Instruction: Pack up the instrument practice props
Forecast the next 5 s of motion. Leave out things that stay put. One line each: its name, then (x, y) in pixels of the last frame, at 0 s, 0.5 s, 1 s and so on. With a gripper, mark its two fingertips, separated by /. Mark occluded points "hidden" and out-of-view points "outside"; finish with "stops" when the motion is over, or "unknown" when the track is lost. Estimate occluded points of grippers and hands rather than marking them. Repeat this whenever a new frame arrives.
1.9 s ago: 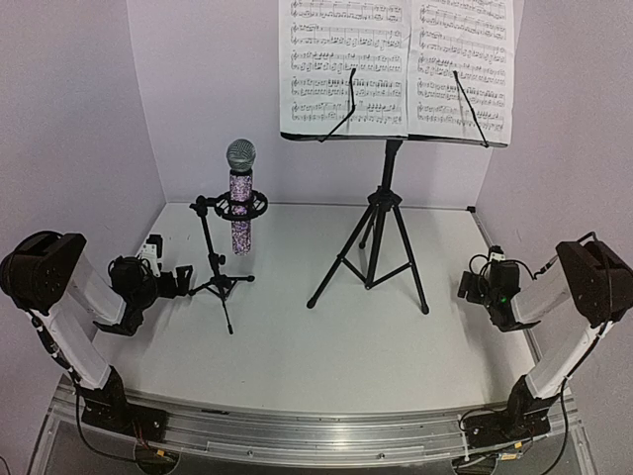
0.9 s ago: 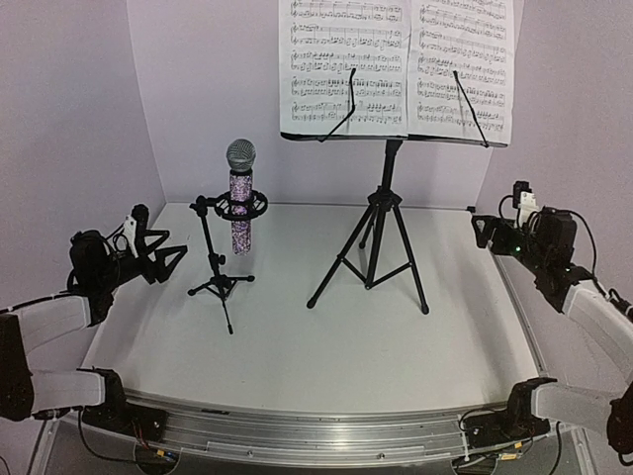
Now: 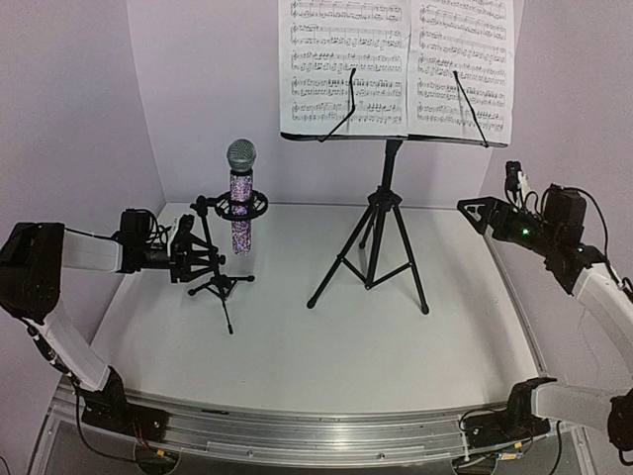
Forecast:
purple glitter microphone: (241, 196) (247, 197) (250, 207) (249, 211) (257, 215) (268, 216) (255, 214) stops
small black tripod microphone stand: (224, 248) (226, 249) (230, 267) (230, 273) stops
robot's left gripper: (216, 249)/(217, 265) (217, 252)/(217, 256) (219, 268)/(220, 273) (219, 275)/(220, 280) (221, 276)/(221, 282) (226, 272)/(226, 278) stops
robot's right gripper: (459, 205)/(478, 210) (460, 205)/(479, 211) (435, 194)/(454, 200) (311, 279)/(335, 282) (252, 303)/(270, 314) (233, 297)/(244, 310) (228, 288)/(235, 302) (232, 279)/(237, 294) (235, 272)/(237, 284) (233, 278)/(233, 281) (232, 280)/(234, 281)

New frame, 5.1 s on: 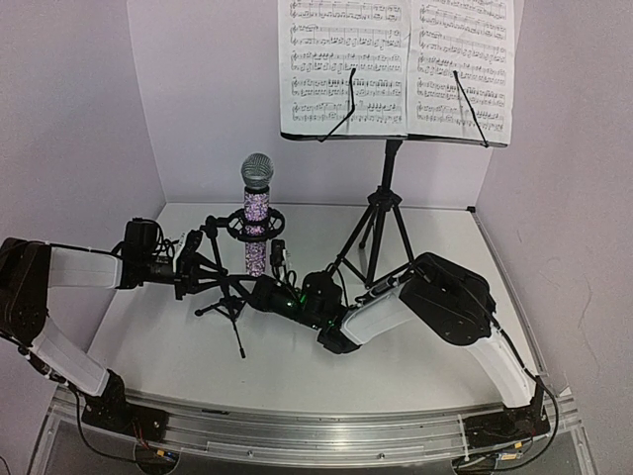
purple glitter microphone: (256, 213) (252, 223) (244, 230) (243, 231) (243, 229) (246, 233) stops
robot's left gripper: (226, 274)/(226, 279) (227, 274)/(226, 280) (227, 275)/(226, 280) (227, 274)/(226, 280) (227, 274)/(226, 280) (227, 274)/(226, 280) (227, 274)/(226, 280) (229, 269)/(227, 280) (225, 243)/(221, 259) (219, 243)/(219, 245) (213, 254)/(212, 256)
robot's right gripper: (232, 280)/(234, 280) (232, 284)/(234, 280) (229, 304)/(242, 284) (236, 316)/(249, 316) (235, 278)/(238, 292) (235, 278)/(235, 286) stops

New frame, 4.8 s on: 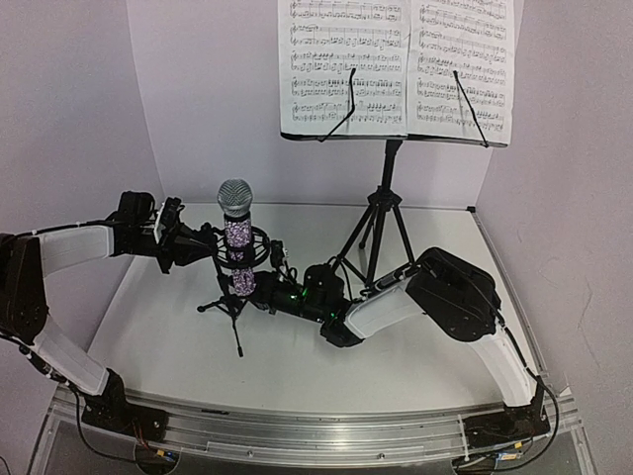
purple glitter microphone: (239, 236) (250, 233) (255, 234) (242, 239) (241, 239) (241, 239) (240, 239) (240, 239) (239, 241) (234, 246) (228, 249)
robot's right gripper: (235, 279)/(236, 281) (236, 279)/(238, 281) (238, 284)/(241, 280) (238, 303)/(250, 278) (239, 291)/(254, 288) (232, 274)/(237, 281) (238, 276)/(241, 282) (238, 279)/(239, 280) (237, 284)/(239, 280) (237, 300)/(244, 280) (245, 323)/(258, 285)

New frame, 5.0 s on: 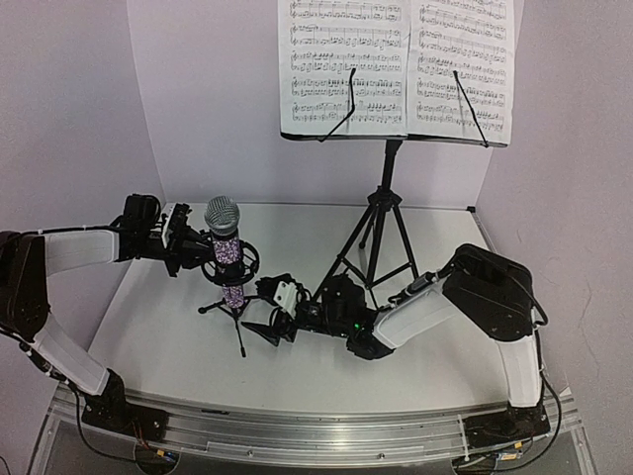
purple glitter microphone: (228, 249) (237, 258) (246, 266) (269, 285) (266, 285) (256, 274) (253, 264) (251, 255) (252, 259) stops
small black tripod microphone stand: (228, 285) (231, 291) (234, 296) (244, 304) (242, 304) (236, 300) (232, 295) stops
robot's left gripper: (223, 257)/(223, 259) (227, 262)/(226, 264) (227, 272)/(226, 279) (224, 274)/(220, 295) (227, 261)/(219, 288) (229, 255)/(222, 278) (226, 267)/(225, 272) stops
robot's right gripper: (245, 323)/(258, 285) (251, 316)/(269, 282) (252, 294)/(275, 265) (257, 293)/(282, 263) (244, 259)/(255, 245) (226, 253)/(237, 238) (225, 241)/(235, 226) (220, 230)/(230, 215) (222, 236)/(233, 222) (217, 252)/(242, 223) (232, 256)/(256, 232)

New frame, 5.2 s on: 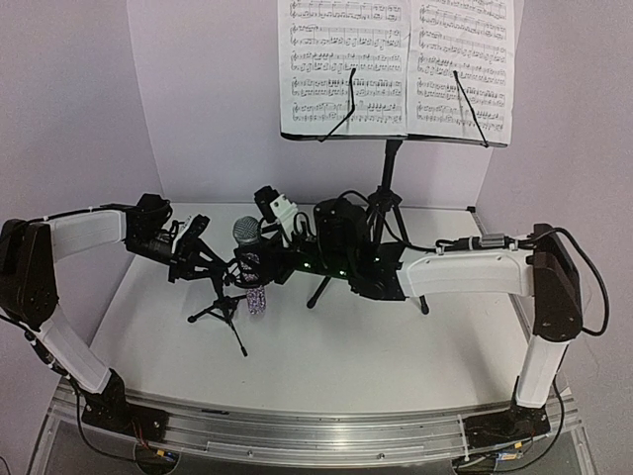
purple glitter microphone: (251, 264) (251, 264) (245, 255) (234, 214) (224, 173) (215, 155) (210, 234) (226, 286) (231, 314) (226, 325) (228, 326)
small black tripod microphone stand: (230, 294) (229, 294) (226, 291) (226, 291) (226, 290) (222, 286) (206, 266) (203, 248) (202, 238) stops
robot's left gripper: (225, 266)/(223, 272) (224, 266)/(222, 272) (221, 264)/(219, 270) (219, 260)/(216, 266) (218, 263)/(216, 269) (219, 261)/(217, 266) (197, 235)/(196, 240) (191, 221)/(192, 225) (193, 214)/(194, 219) (191, 210)/(194, 220) (185, 201)/(192, 217)
robot's right gripper: (237, 252)/(254, 237) (237, 250)/(248, 239) (227, 244)/(237, 232) (220, 238)/(229, 225) (203, 191)/(213, 177) (200, 122)/(213, 109) (189, 202)/(202, 193) (211, 253)/(226, 251) (230, 280)/(243, 284) (226, 294)/(237, 300) (226, 297)/(241, 305)

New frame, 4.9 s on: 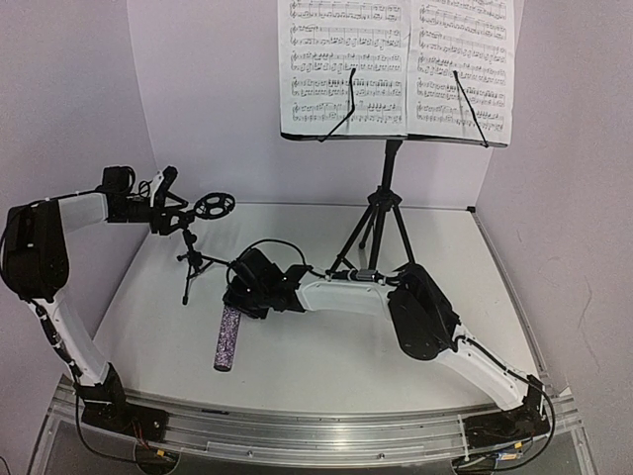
purple glitter microphone: (228, 327) (222, 326) (224, 326) (229, 326) (224, 326) (222, 326) (228, 325) (240, 325) stops
small black tripod microphone stand: (199, 238) (198, 237) (195, 245) (199, 248) (197, 251) (193, 252) stops
robot's left gripper: (186, 204)/(193, 219) (184, 200)/(190, 216) (184, 202)/(191, 226) (188, 205)/(191, 227) (190, 213)/(191, 238) (191, 220)/(189, 249) (180, 204)/(181, 233) (165, 199)/(166, 228) (168, 245)/(174, 272) (205, 273)/(214, 298) (217, 120)/(221, 138)
robot's right gripper: (227, 298)/(241, 305) (223, 294)/(242, 304) (222, 293)/(244, 303) (220, 292)/(243, 302) (205, 258)/(227, 261) (209, 231)/(221, 234) (212, 229)/(228, 234) (213, 243)/(234, 247) (248, 282)/(275, 284) (280, 325)/(307, 321) (306, 306)/(329, 296)

